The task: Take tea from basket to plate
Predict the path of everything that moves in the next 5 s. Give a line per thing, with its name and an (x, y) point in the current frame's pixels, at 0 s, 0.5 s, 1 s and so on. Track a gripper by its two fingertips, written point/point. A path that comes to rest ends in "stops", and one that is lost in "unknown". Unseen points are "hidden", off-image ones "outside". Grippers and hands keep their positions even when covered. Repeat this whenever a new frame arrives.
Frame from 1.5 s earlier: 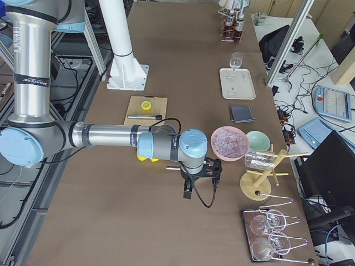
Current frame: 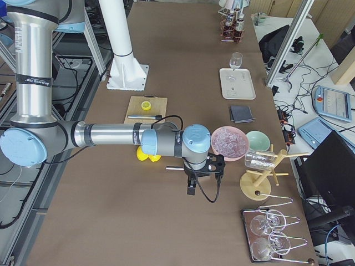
robot's left gripper: outside outside outside outside outside outside outside outside outside (230, 1)/(241, 0) (230, 2)/(240, 1)
robot's right gripper: (195, 170)/(192, 190) (196, 168)/(195, 188) (194, 168)/(193, 187) (193, 171)/(192, 190) (192, 172)/(191, 191) (193, 172)/(192, 190) (194, 171)/(193, 190) (195, 168)/(195, 187) (202, 160)/(204, 178) (207, 143)/(216, 159) (211, 114)/(223, 128)

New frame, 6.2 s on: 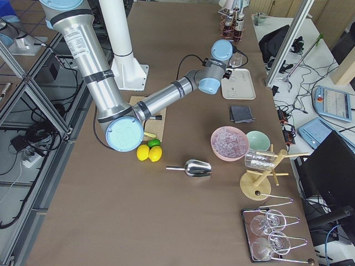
tea bottle with white cap: (239, 29) (226, 26) (214, 24) (208, 29) (202, 34) (203, 40) (202, 46) (195, 53) (193, 60) (192, 65) (189, 68)
copper wire basket: (232, 28) (220, 24) (208, 21) (201, 25) (194, 29) (194, 37) (193, 44) (187, 50) (184, 56) (184, 60) (181, 61)
tea bottle with white cap: (229, 25) (216, 21) (204, 17) (196, 21) (189, 26) (189, 35) (188, 43) (182, 47) (179, 54) (178, 59) (176, 60)
tea bottle with white cap: (235, 21) (224, 17) (214, 14) (206, 17) (199, 21) (200, 29) (200, 36) (195, 41) (193, 47) (192, 53) (190, 53)
robot's left gripper: outside outside outside outside (201, 0)/outside (194, 8)/(197, 8) (190, 15)/(193, 15) (184, 23)/(187, 23) (184, 29)/(187, 29) (182, 34)/(186, 34) (180, 39)/(184, 39)
robot's right gripper: (209, 70)/(223, 77) (208, 63)/(223, 70) (208, 62)/(222, 69) (207, 62)/(221, 69) stops

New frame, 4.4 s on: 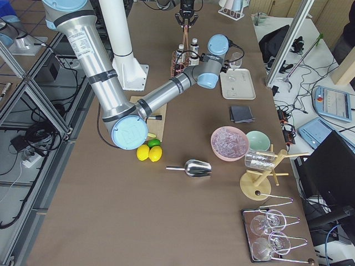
tea bottle with white cap: (193, 64) (190, 67) stops
robot's left gripper: (183, 32)/(187, 32) (180, 38)/(184, 38) stops
robot's right gripper: (206, 64)/(220, 71) (206, 65)/(221, 71) (207, 65)/(221, 72) (205, 67)/(219, 73) (195, 54)/(208, 59) (187, 49)/(200, 54) (185, 50)/(197, 55) (186, 54)/(198, 59) (185, 55)/(196, 60) (187, 56)/(195, 60) (189, 57)/(193, 59)

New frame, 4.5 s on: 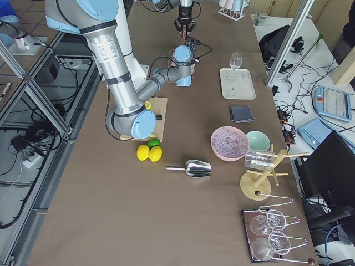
tea bottle with white cap: (188, 70) (188, 69) (188, 68) (191, 64) (196, 57) (208, 57) (222, 59) (230, 64) (234, 70) (238, 77) (239, 79)
copper wire basket: (184, 66) (184, 66) (184, 66) (184, 66) (184, 66) (186, 64) (188, 60) (192, 56) (196, 51) (200, 46) (208, 37)
tea bottle with white cap: (177, 63) (177, 63) (177, 63) (178, 63) (178, 63) (180, 61) (182, 58) (186, 54) (190, 49) (194, 44) (202, 36)
tea bottle with white cap: hidden hidden hidden hidden hidden hidden (196, 49) (199, 46) (203, 42) (207, 38) (215, 30)
robot's left gripper: (182, 38)/(185, 38) (182, 38)/(185, 38) (182, 37)/(185, 37) (182, 38)/(185, 38) (182, 37)/(185, 37) (183, 34)/(186, 34) (186, 31)/(190, 31) (190, 27)/(193, 27) (193, 24)/(196, 24) (200, 18)/(203, 18) (208, 7)/(212, 7)
robot's right gripper: (187, 56)/(195, 60) (189, 57)/(193, 59) (190, 55)/(195, 57) (192, 50)/(197, 52) (199, 41)/(203, 43) (208, 32)/(213, 35) (222, 39)/(227, 41) (241, 51)/(246, 53) (243, 61)/(248, 62) (239, 63)/(244, 65) (239, 65)/(243, 67)

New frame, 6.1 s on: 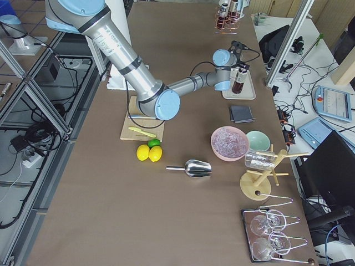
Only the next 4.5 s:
robot's right gripper: (234, 61)/(246, 66) (232, 57)/(244, 64) (224, 75)/(237, 82) (223, 94)/(233, 106) (198, 117)/(205, 132) (186, 147)/(188, 165) (177, 179)/(173, 198) (175, 183)/(170, 202) (174, 182)/(170, 202) (179, 179)/(175, 199)

